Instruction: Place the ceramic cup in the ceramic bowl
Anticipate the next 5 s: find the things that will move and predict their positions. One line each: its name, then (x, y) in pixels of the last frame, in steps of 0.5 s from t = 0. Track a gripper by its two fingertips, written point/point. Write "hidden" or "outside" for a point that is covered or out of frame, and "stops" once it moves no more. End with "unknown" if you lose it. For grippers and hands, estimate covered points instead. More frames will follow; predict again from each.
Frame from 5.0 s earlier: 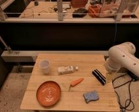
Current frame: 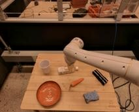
robot's right gripper: (69, 70)/(64, 56) (67, 69)/(61, 55) (64, 68)/(58, 55) (62, 68)/(55, 55) (60, 67)/(53, 55) (57, 67)/(50, 54) (56, 66)/(48, 54) (54, 66)/(46, 55) (53, 67)/(45, 56) (52, 68)/(44, 57) (51, 69)/(43, 58)

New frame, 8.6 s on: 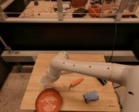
translucent white cup: (46, 82) (46, 84) (47, 85) (52, 81) (61, 72) (63, 68) (59, 70) (55, 76) (53, 81) (51, 86) (50, 91)
orange ceramic bowl: (49, 102) (49, 105) (49, 107) stops
robot's right gripper: (48, 83)/(47, 82) (48, 86)/(47, 85) (48, 87)/(47, 87) (54, 80)/(54, 79) (66, 73)/(65, 72) (70, 69)/(69, 68) (64, 72)/(63, 71) (59, 76)/(58, 75) (56, 83)/(55, 82) (54, 88)/(53, 87) (54, 92)/(53, 91)

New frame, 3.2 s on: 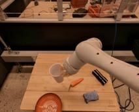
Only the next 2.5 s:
translucent white cup: (56, 73) (54, 78) (52, 83) (51, 88) (49, 93) (47, 93)
robot's right gripper: (61, 74)/(60, 73) (58, 79)/(57, 78) (55, 84)/(54, 83) (54, 90)/(53, 89) (52, 93)/(51, 93) (49, 94)/(48, 93)

